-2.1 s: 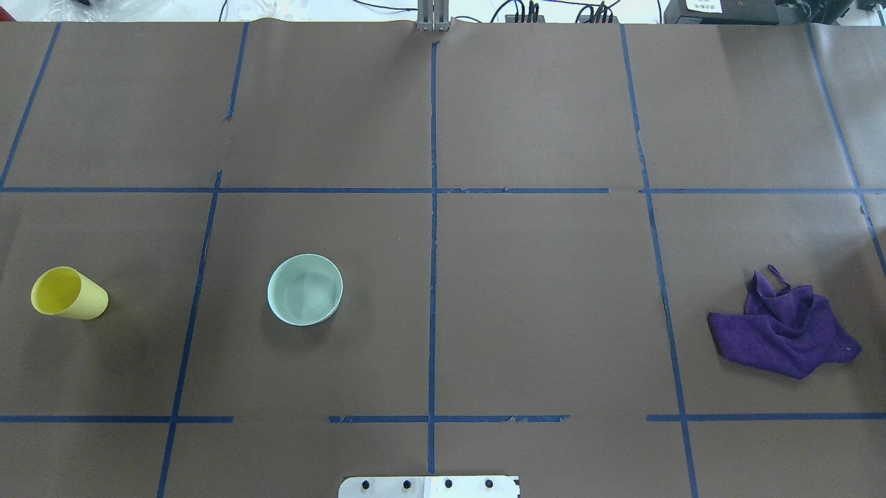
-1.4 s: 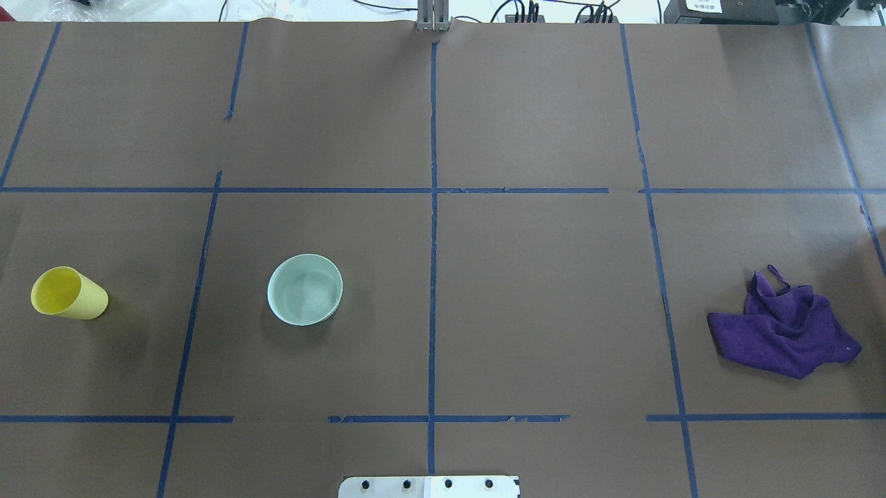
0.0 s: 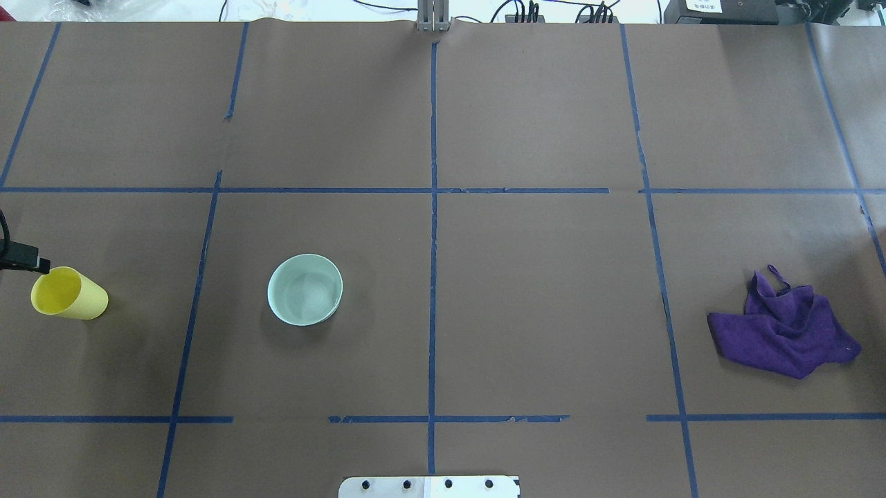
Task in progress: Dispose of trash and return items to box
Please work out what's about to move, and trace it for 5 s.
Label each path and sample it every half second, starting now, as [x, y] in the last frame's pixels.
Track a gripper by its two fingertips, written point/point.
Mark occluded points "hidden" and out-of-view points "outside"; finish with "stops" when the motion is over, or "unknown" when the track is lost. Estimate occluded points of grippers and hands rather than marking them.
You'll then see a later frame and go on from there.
yellow cup: [69, 293] [69, 293] [69, 293] [71, 286] [69, 279] [52, 266] [31, 242] [14, 209] hidden hidden hidden
robot's left gripper: outside/[47, 267] [10, 290]/[63, 285] [22, 300]/[69, 295] [48, 297]/[64, 295] [53, 286]/[55, 285] [43, 282]/[45, 282] [12, 248]/[13, 248] outside outside outside outside
robot's right gripper: outside outside outside outside outside outside [859, 232]/outside [815, 294]/[851, 270] [791, 334]/[825, 304] [783, 354]/[816, 323] [786, 360]/[817, 330]

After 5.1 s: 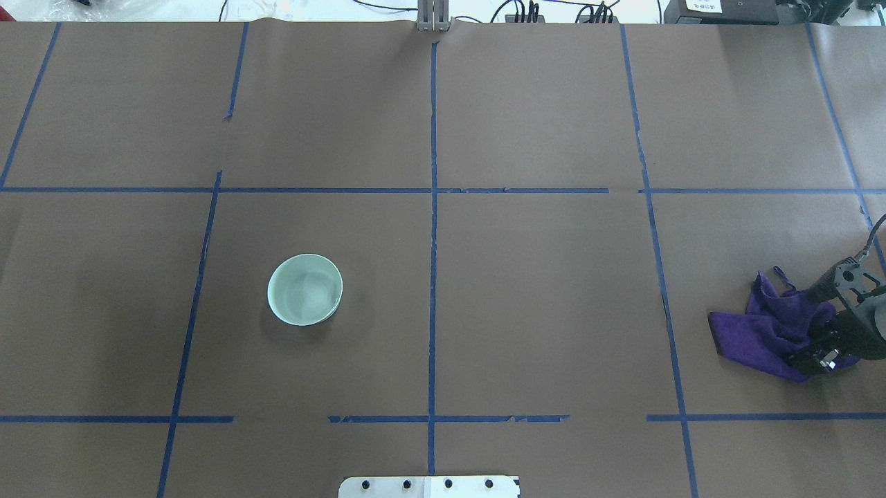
purple cloth: [784, 332] [790, 322] [797, 313] [819, 282] [853, 232] hidden hidden hidden hidden hidden hidden
robot's right gripper: [787, 360]/[816, 331] [796, 347]/[799, 344] [809, 332]/[812, 330] [859, 289]/[862, 288] outside outside outside outside outside outside outside

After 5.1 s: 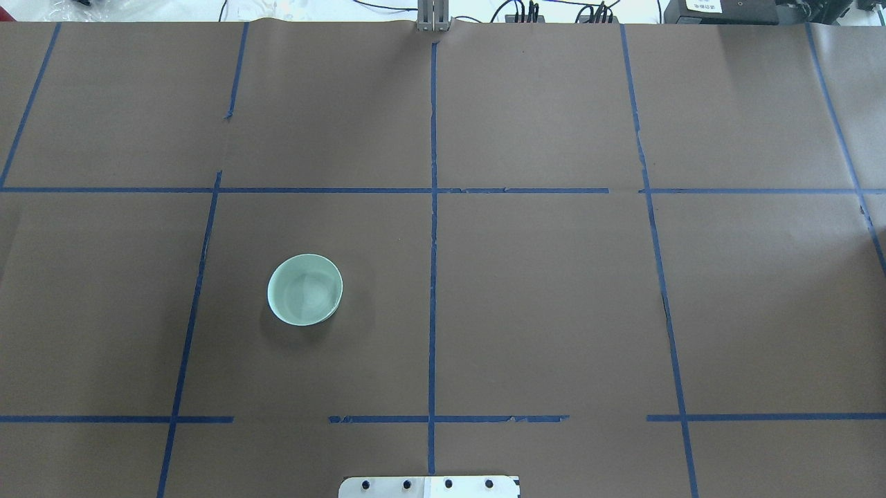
pale green bowl: [305, 289] [305, 289] [305, 289] [305, 289] [305, 289] [306, 289] [311, 290] [292, 247] [245, 205] [152, 179] hidden
robot's left gripper: outside [25, 166]/[78, 161] [139, 218]/[191, 206] [209, 264]/[260, 252] [258, 292]/[305, 280] [268, 304]/[304, 294] [283, 301]/[286, 301] [266, 268]/[268, 267] [216, 217]/[218, 216] [131, 188]/[133, 188] outside

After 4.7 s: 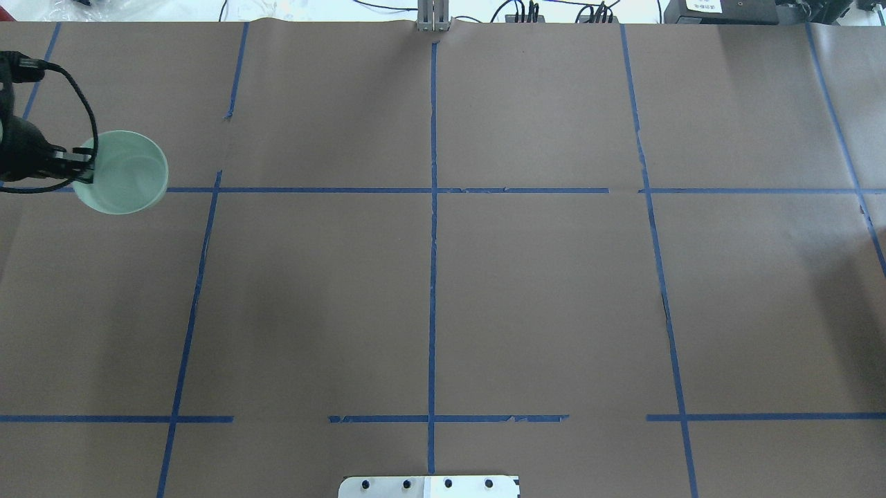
robot's left gripper: [92, 178]/[94, 178] outside outside outside outside outside outside outside outside outside outside

